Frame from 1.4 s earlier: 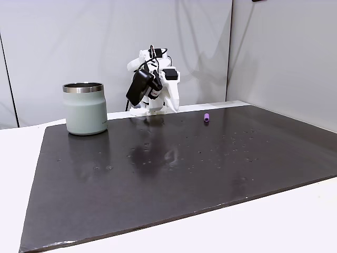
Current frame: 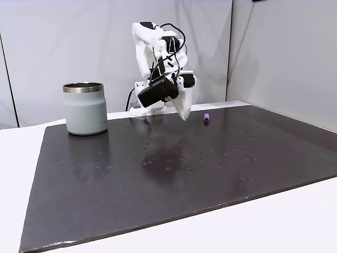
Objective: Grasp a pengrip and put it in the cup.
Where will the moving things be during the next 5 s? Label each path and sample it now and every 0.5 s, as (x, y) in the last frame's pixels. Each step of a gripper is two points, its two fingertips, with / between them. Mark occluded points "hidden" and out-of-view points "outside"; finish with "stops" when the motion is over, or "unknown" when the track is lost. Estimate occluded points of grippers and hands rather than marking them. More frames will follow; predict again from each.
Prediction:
purple pen grip: (206, 118) (206, 118) (206, 118) (206, 118) (206, 118) (198, 113) (184, 107) (170, 100) (141, 88) (112, 77) (84, 65)
white robot gripper: (183, 120)/(185, 120) (197, 124)/(199, 123) (204, 117)/(217, 114) (202, 118)/(222, 115) (199, 119)/(220, 117) (192, 115)/(208, 114) (181, 108)/(190, 108) (169, 100)/(172, 101) (141, 88)/(142, 90) (113, 77)/(113, 78) (84, 65)/(83, 66)

